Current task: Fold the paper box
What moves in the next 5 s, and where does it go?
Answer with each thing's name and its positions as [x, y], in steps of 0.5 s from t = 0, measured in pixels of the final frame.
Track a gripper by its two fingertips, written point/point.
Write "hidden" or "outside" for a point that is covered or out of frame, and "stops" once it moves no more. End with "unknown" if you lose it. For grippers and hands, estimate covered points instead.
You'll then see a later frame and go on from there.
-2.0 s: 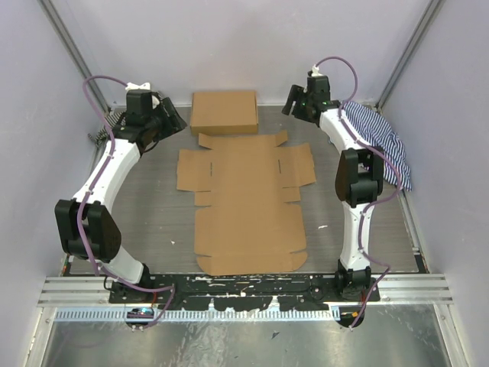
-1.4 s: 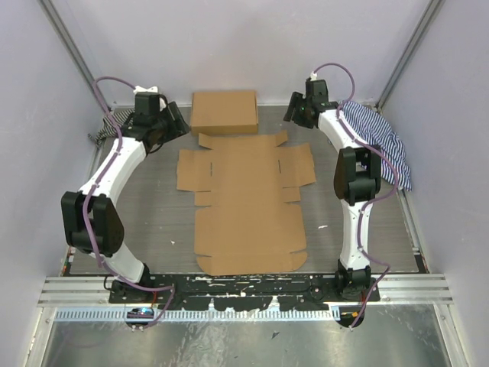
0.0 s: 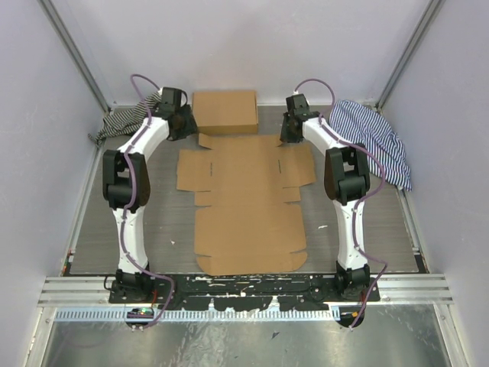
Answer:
robot's left gripper: [186, 136]/[197, 132] [190, 142]/[199, 139] [194, 139]/[203, 136] [208, 141]/[215, 139] [215, 138]/[222, 137] [217, 143]/[223, 141] [217, 143]/[223, 142] [217, 143]/[223, 142] [217, 144]/[223, 142] [208, 141]/[219, 138] [189, 177]/[201, 174]
robot's right gripper: [283, 140]/[288, 141] [280, 138]/[283, 138] [274, 146]/[277, 146] [273, 146]/[276, 146] [267, 132]/[280, 132] [271, 133]/[288, 134] [265, 135]/[279, 136] [257, 136]/[270, 136] [254, 140]/[267, 141] [257, 136]/[271, 137] [279, 157]/[296, 158]

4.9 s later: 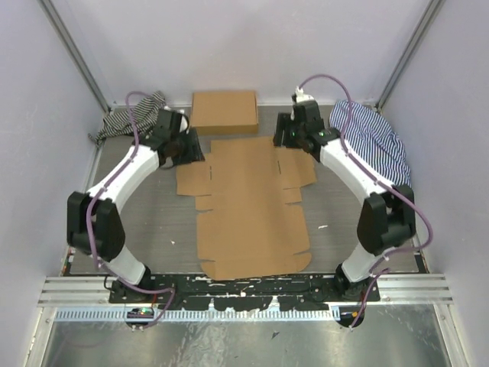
flat brown cardboard box blank: [249, 206] [249, 206] [249, 206] [250, 205] [250, 205] [254, 204] [245, 204] [238, 203] stops
robot's left gripper: [191, 162]/[203, 159] [187, 197]/[199, 192] [189, 203]/[202, 197] [194, 204]/[206, 199] [197, 204]/[206, 200] [202, 204]/[212, 201] [217, 195]/[227, 192] [218, 199]/[229, 196] [189, 192]/[203, 188] [187, 195]/[201, 191] [185, 197]/[198, 193]
robot's right gripper: [275, 141]/[291, 142] [287, 188]/[305, 190] [285, 189]/[308, 192] [287, 190]/[309, 194] [284, 192]/[303, 195] [286, 188]/[305, 192] [280, 191]/[300, 193] [273, 195]/[292, 196] [275, 195]/[296, 197] [276, 199]/[292, 200] [275, 194]/[288, 195]

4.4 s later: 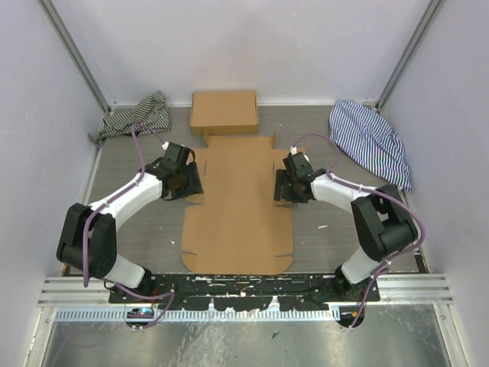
robot's left gripper: [187, 195]/[201, 191] [185, 197]/[198, 193] [181, 195]/[195, 191] [177, 199]/[190, 195] [186, 197]/[190, 196] [193, 193]/[193, 193] [209, 196]/[209, 196] [211, 197]/[216, 196] [211, 200]/[216, 198] [212, 198]/[216, 197] [202, 195]/[212, 193]
robot's right gripper: [276, 199]/[293, 200] [275, 194]/[289, 196] [271, 195]/[281, 196] [275, 195]/[275, 195] [275, 194]/[276, 194] [277, 194]/[278, 194] [276, 195]/[277, 195] [260, 196]/[274, 196] [255, 197]/[269, 197] [255, 196]/[269, 195] [260, 194]/[275, 193]

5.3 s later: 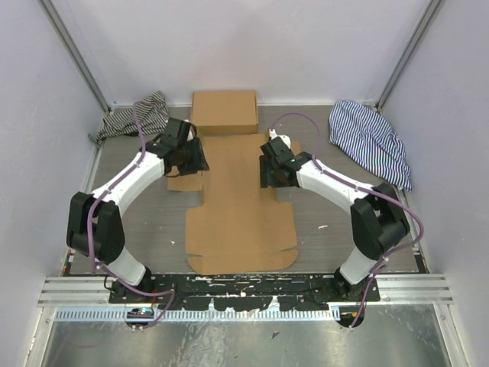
flat brown cardboard box blank: [238, 203] [238, 203] [238, 202] [239, 202] [243, 201] [239, 203] [232, 206] [232, 209] [231, 219] [228, 226] [223, 219]
robot's left gripper: [197, 172]/[208, 168] [192, 136]/[201, 133] [193, 136]/[201, 133] [199, 140]/[199, 140] [196, 141]/[196, 141] [199, 138]/[199, 138] [186, 143]/[186, 143] [186, 149]/[186, 149] [184, 150]/[184, 150] [169, 147]/[190, 151] [181, 134]/[207, 141]
robot's right gripper: [266, 184]/[283, 183] [283, 174]/[301, 175] [288, 171]/[306, 173] [289, 171]/[306, 174] [288, 168]/[306, 170] [282, 148]/[299, 149] [280, 149]/[292, 148] [274, 144]/[284, 143] [279, 155]/[279, 155] [280, 170]/[281, 170] [268, 153]/[269, 152]

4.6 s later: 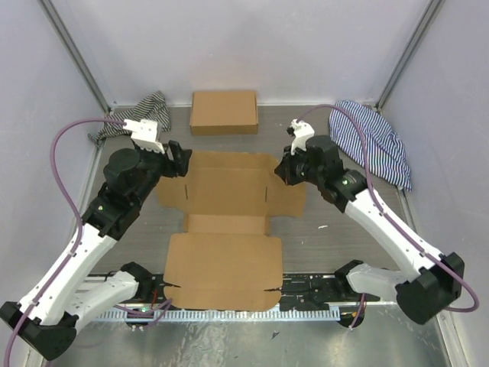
flat brown cardboard box blank: [226, 226] [222, 217] [217, 212] [214, 216] [217, 219] [219, 224] [219, 228] [219, 229] [219, 231] [220, 233] [228, 233]
robot's left gripper: [170, 145]/[191, 149] [183, 134]/[209, 142] [182, 156]/[206, 166] [178, 155]/[201, 166] [187, 162]/[205, 173] [191, 166]/[203, 174] [188, 163]/[207, 177] [196, 164]/[213, 179] [205, 173]/[211, 178] [204, 177]/[204, 177] [207, 181]/[207, 181]
robot's right gripper: [276, 170]/[277, 170] [267, 153]/[267, 153] [260, 158]/[260, 158] [257, 163]/[257, 162] [259, 168]/[259, 167] [258, 165]/[258, 165] [257, 168]/[257, 168] [256, 170]/[256, 170] [256, 173]/[258, 171] [275, 144]/[283, 141] [286, 140]/[289, 140]

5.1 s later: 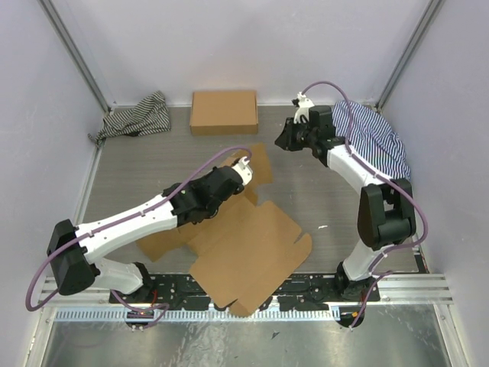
flat brown cardboard box blank: [233, 233] [237, 235] [239, 238] [239, 241] [240, 243] [242, 244] [242, 245] [243, 246] stops
robot's left gripper: [206, 181]/[206, 181] [208, 184]/[208, 184] [211, 186]/[211, 186] [218, 188]/[218, 188] [218, 191]/[218, 191] [219, 192]/[219, 192] [220, 193]/[220, 193] [222, 193]/[222, 193] [223, 194]/[223, 194] [224, 195]/[224, 195] [227, 198]/[227, 198]
robot's right gripper: [276, 142]/[279, 142] [263, 153]/[265, 153] [260, 162]/[261, 162] [265, 170]/[267, 168] [264, 187]/[266, 185] [257, 196]/[263, 188] [252, 199]/[260, 189] [254, 197]/[263, 186] [256, 200]/[264, 189] [257, 200]/[266, 189] [261, 195]/[272, 185]

